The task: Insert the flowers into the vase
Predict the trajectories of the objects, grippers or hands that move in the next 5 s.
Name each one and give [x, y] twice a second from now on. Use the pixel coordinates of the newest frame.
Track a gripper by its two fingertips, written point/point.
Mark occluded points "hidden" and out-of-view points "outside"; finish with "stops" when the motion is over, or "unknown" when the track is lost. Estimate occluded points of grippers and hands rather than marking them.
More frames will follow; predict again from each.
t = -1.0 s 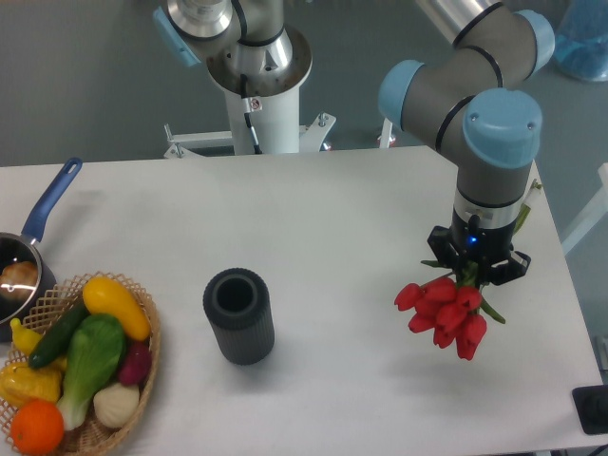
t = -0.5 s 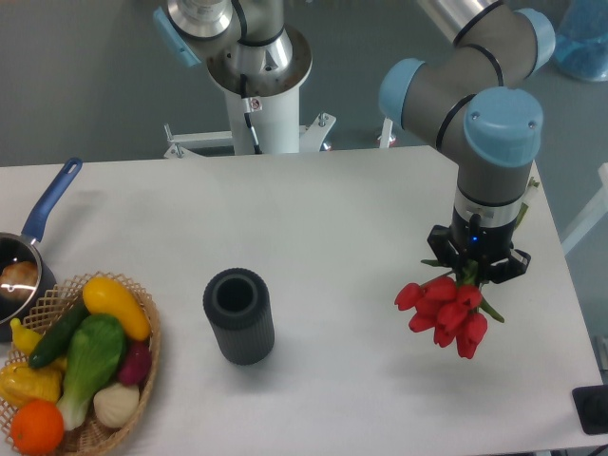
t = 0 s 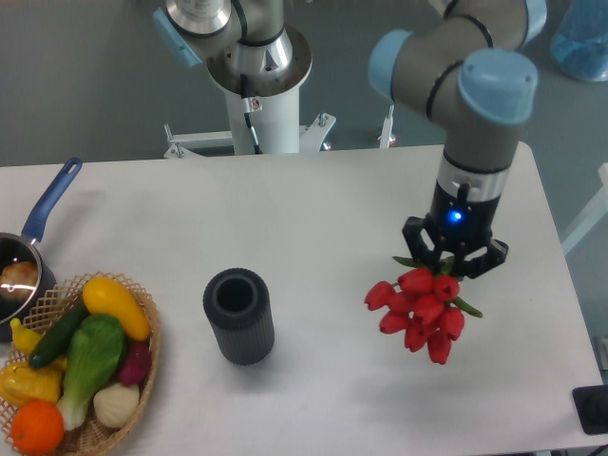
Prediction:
bouquet of red tulips: [427, 302] [349, 305] [263, 299] [181, 286] [160, 228] [212, 203] [235, 204] [240, 203] [238, 209] [234, 222] [236, 249]
gripper: [442, 285]/[436, 283] [367, 295]/[360, 293] [289, 297]/[283, 294] [209, 290]/[202, 286] [182, 248]/[176, 242] [219, 231]/[214, 224] [240, 234]/[234, 227] [240, 228]/[235, 221] [240, 235]/[234, 228] [235, 245]/[226, 234] [241, 270]/[232, 259]

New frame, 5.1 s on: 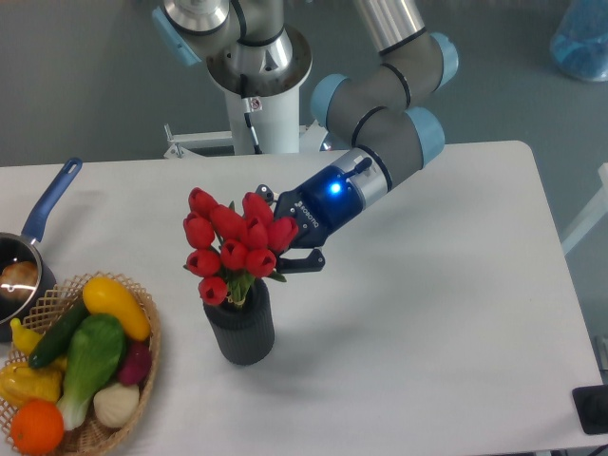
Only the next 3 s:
bouquet of red tulips: [237, 256] [232, 262] [219, 282] stops
gripper: [243, 276]/[234, 263] [241, 278]/[228, 262] [259, 293]/[222, 247] [266, 298]/[227, 251] [289, 281]/[245, 238] [357, 233]/[302, 207] [471, 231]/[410, 218]

